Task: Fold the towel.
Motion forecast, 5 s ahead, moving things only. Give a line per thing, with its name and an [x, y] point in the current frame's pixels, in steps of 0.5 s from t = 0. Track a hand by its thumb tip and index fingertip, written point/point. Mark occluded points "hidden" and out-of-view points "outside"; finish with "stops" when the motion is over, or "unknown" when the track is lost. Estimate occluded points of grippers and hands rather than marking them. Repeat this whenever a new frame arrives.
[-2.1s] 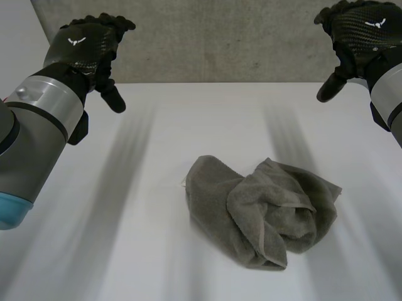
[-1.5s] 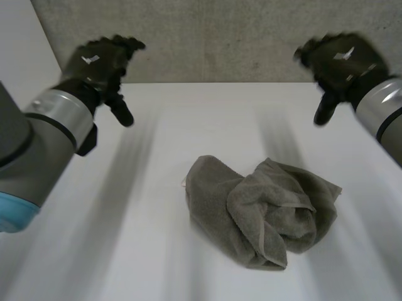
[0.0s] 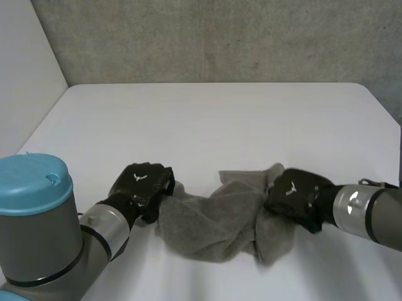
gray towel: [227, 216] [239, 230] [234, 230] [235, 210] [257, 155] [269, 123] [240, 180] [236, 194] [217, 63] [212, 137] [221, 169]
left robot hand: [150, 219]/[170, 191] [145, 214]/[173, 154] [142, 209]/[166, 155] [143, 224]/[168, 165] [150, 169]/[167, 101] [163, 134]/[172, 61] [202, 178]/[201, 120] [207, 196]/[207, 152] [146, 63]/[150, 34] [146, 147]/[152, 118] [137, 170]/[149, 114]
right robot hand: [286, 216]/[268, 202] [311, 223]/[258, 177] [275, 205]/[243, 161] [262, 196]/[234, 159] [265, 118]/[243, 82] [264, 65]/[245, 30] [248, 117]/[221, 80] [251, 130]/[222, 92] [295, 3]/[280, 0] [252, 139]/[232, 117] [281, 164]/[258, 114]

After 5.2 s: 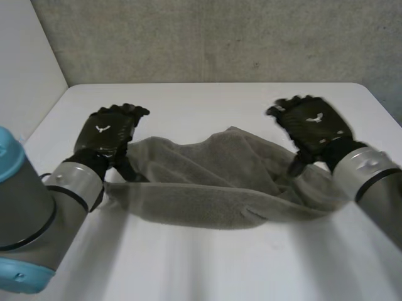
gray towel: [225, 181] [225, 181] [225, 181] [225, 181] [224, 181] [223, 134] [231, 143] [219, 145] [207, 146] [203, 144] [204, 143]
left robot hand: [133, 179]/[148, 113] [120, 198]/[138, 154] [117, 207]/[135, 175] [120, 209]/[138, 180] [123, 207]/[140, 181] [95, 138]/[109, 113] [89, 87]/[103, 56] [92, 116]/[104, 94] [95, 146]/[104, 132] [88, 154]/[96, 143] [83, 153]/[91, 143]
right robot hand: [292, 174]/[268, 113] [336, 207]/[307, 152] [341, 224]/[316, 182] [326, 224]/[308, 197] [319, 213]/[305, 194] [354, 120]/[345, 103] [349, 95]/[331, 77] [319, 130]/[302, 113] [290, 165]/[272, 149] [294, 187]/[281, 163] [309, 191]/[300, 170]

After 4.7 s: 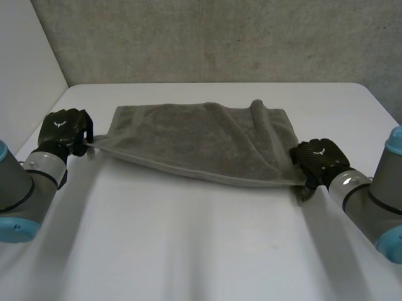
gray towel: [203, 142] [205, 144] [202, 139] [206, 151] [209, 163] [209, 162] [209, 161] [224, 163] [243, 165] [241, 167] [234, 169]
left robot hand: [82, 152]/[90, 140] [83, 154]/[91, 144] [82, 152]/[89, 140] [85, 151]/[91, 137] [88, 149]/[94, 133] [106, 153]/[113, 113] [100, 160]/[110, 106] [100, 166]/[110, 109] [102, 171]/[112, 113] [104, 171]/[113, 112] [104, 169]/[114, 110]
right robot hand: [304, 193]/[295, 162] [312, 190]/[304, 174] [310, 177]/[308, 161] [311, 163]/[303, 147] [313, 149]/[297, 133] [308, 143]/[289, 115] [321, 172]/[300, 134] [348, 175]/[333, 145] [378, 169]/[369, 152] [297, 171]/[286, 156] [188, 176]/[172, 158]

